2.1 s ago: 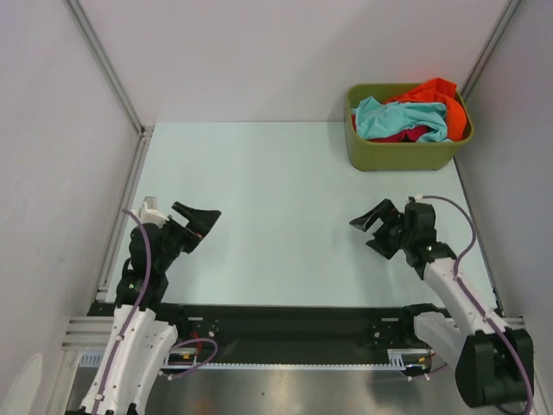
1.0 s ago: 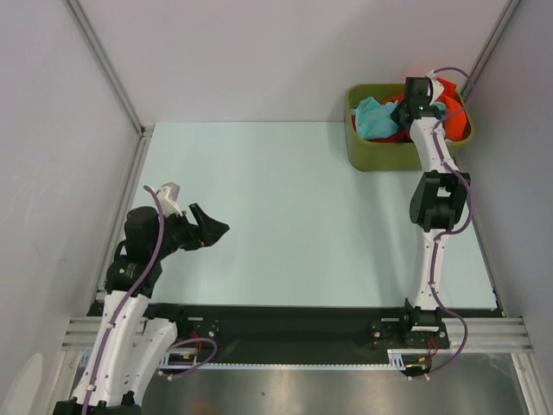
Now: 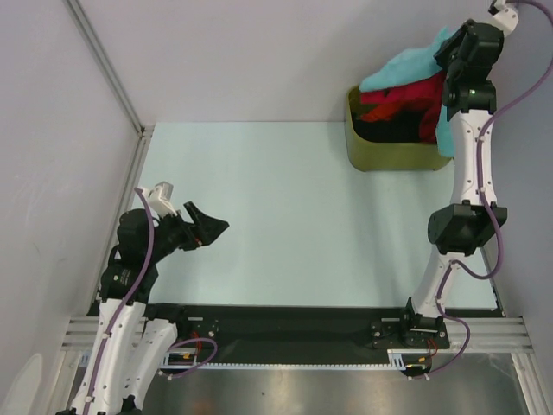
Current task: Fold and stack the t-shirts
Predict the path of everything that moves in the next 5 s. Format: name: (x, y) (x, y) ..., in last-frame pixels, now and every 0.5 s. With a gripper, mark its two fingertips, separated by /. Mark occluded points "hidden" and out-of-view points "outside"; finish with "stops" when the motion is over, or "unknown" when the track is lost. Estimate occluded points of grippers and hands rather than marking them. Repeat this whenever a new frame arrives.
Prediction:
teal t-shirt: (426, 80) (417, 121) (418, 108) (357, 157) (300, 239) (289, 261) (289, 251) (288, 240) (281, 236) (289, 244) (305, 251)
crimson t-shirt: (412, 100) (404, 128) (408, 125) (416, 125) stops
orange t-shirt: (410, 107) (411, 107) (415, 107) (425, 105) stops
robot's left gripper: (208, 227)/(227, 222) (210, 230)/(228, 225) (211, 231)/(229, 225) (209, 235)/(226, 226) (240, 250)/(263, 246) (252, 265)/(276, 264) (251, 277)/(269, 277) (245, 253)/(245, 253) (201, 210)/(201, 210) (209, 185)/(209, 185) (231, 175)/(249, 177)
robot's right gripper: (445, 44)/(449, 46) (422, 91)/(422, 91) (437, 43)/(437, 43) (344, 93)/(344, 93) (327, 217)/(349, 222) (330, 264)/(350, 268) (323, 272)/(335, 273) (342, 242)/(342, 242) (374, 217)/(374, 217) (383, 182)/(383, 182) (389, 184)/(390, 184)

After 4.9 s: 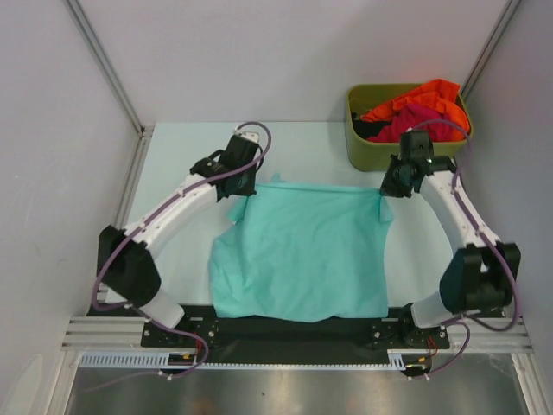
teal t-shirt: (302, 253) (319, 242) (319, 242) (318, 242) (294, 229) (288, 224) (286, 222) (286, 222) (295, 221) (301, 220) (301, 220)
robot's left gripper: (245, 187)/(247, 187) (212, 208)/(238, 207) (212, 242)/(231, 236) (227, 233)/(227, 233) (202, 210)/(202, 210) (180, 224)/(201, 211) (188, 244)/(204, 232) (202, 255)/(202, 255) (241, 213)/(264, 207) (220, 241)/(231, 235) (243, 239)/(252, 232)
robot's right gripper: (385, 192)/(385, 192) (373, 189)/(400, 193) (357, 251)/(370, 253) (346, 238)/(361, 240) (325, 202)/(340, 202) (314, 178)/(336, 175) (333, 240)/(358, 243) (334, 249)/(359, 253) (334, 253)/(359, 256) stops

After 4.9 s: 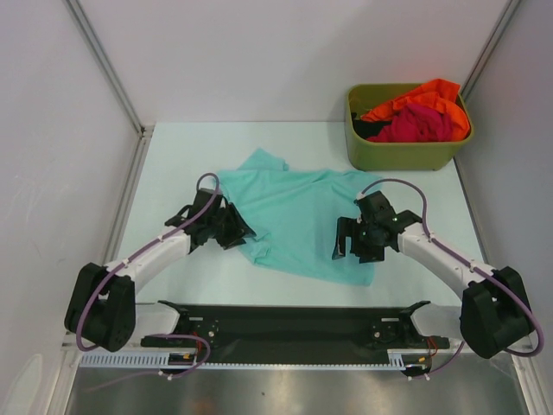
teal t-shirt: (301, 220) (301, 220) (301, 220) (301, 220) (301, 220) (301, 220) (301, 220) (301, 219) (302, 217) (288, 192) (241, 193)
robot's left gripper: (245, 240)/(254, 234) (247, 242)/(254, 236) (253, 237)/(260, 232) (251, 236)/(259, 230) (257, 237)/(257, 237) (252, 223)/(252, 223) (248, 217)/(248, 217) (244, 218)/(244, 218) (237, 219)/(237, 219) (213, 166)/(213, 166) (131, 124)/(131, 124)
robot's right gripper: (334, 257)/(359, 261) (336, 256)/(361, 261) (337, 258)/(362, 262) (337, 258)/(362, 262) (341, 257)/(365, 265) (367, 267)/(381, 284) (364, 280)/(371, 290) (365, 277)/(370, 285) (367, 277)/(367, 277) (376, 209)/(376, 209) (413, 143)/(413, 143)

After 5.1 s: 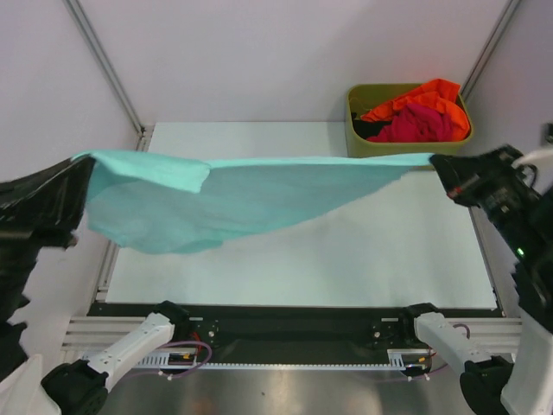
teal t-shirt: (226, 195) (251, 263) (292, 258) (293, 237) (289, 227) (288, 237) (286, 246) stops
robot's left gripper: (93, 146)/(93, 146) (142, 159)/(142, 159) (251, 142)/(251, 142) (254, 135)/(254, 135) (246, 131)/(246, 131) (232, 157)/(232, 157) (220, 201)/(220, 201) (218, 213)/(218, 213) (217, 218)/(217, 218) (216, 223)/(216, 223) (205, 227)/(221, 222)
robot's right gripper: (435, 154)/(435, 154) (416, 190)/(416, 190) (400, 193)/(400, 193) (398, 181)/(398, 181) (391, 177)/(391, 177) (389, 198)/(389, 198) (386, 217)/(386, 217) (385, 224)/(385, 224) (385, 228)/(385, 228) (385, 230)/(385, 230) (381, 225)/(394, 231)

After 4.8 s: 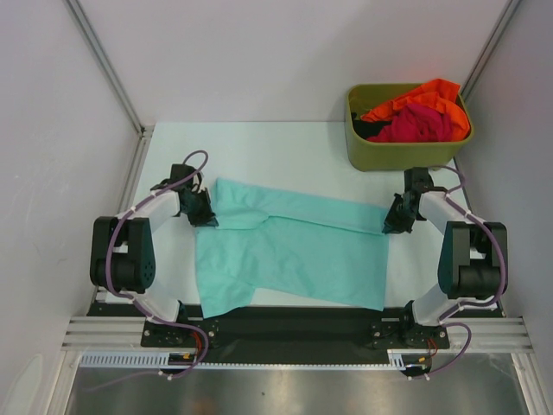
robot's left gripper: (216, 224)/(216, 224) (203, 196)/(220, 190) (218, 183)/(229, 178) (213, 187)/(226, 181) (215, 199)/(231, 195) (245, 229)/(259, 229) (241, 217)/(254, 218) (239, 214)/(253, 216) (228, 211)/(246, 211) (206, 230)/(226, 225) (217, 226)/(233, 220)
robot's right gripper: (385, 231)/(385, 231) (372, 200)/(391, 208) (373, 204)/(379, 208) (382, 199)/(395, 206) (312, 186)/(329, 192) (278, 219)/(283, 221) (267, 234)/(267, 234) (260, 224)/(264, 226) (257, 219)/(262, 221) (259, 219)/(260, 220) (255, 219)/(255, 219)

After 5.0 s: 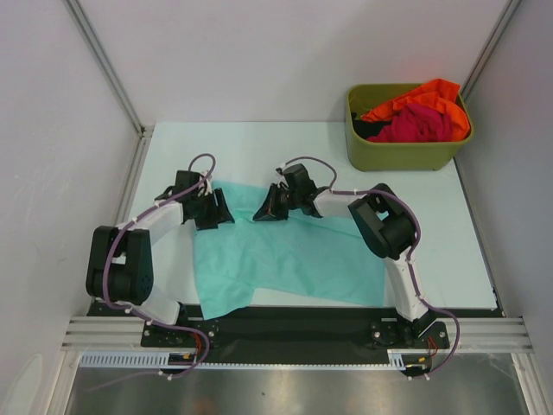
robot's left gripper: (217, 226)/(233, 221) (222, 221)/(223, 221) (211, 227)/(228, 220) (222, 224)/(223, 224) (220, 222)/(220, 222) (200, 214)/(216, 207) (210, 195)/(224, 188) (212, 189)/(222, 184) (205, 208)/(216, 201) (208, 221)/(218, 215) (209, 225)/(222, 217)
robot's right gripper: (254, 219)/(254, 219) (257, 222)/(257, 222) (261, 221)/(261, 221) (262, 221)/(262, 221) (266, 227)/(266, 228) (284, 219)/(295, 222) (360, 207)/(374, 216) (379, 210)/(391, 218) (372, 228)/(379, 235) (370, 237)/(375, 245) (374, 236)/(376, 240)

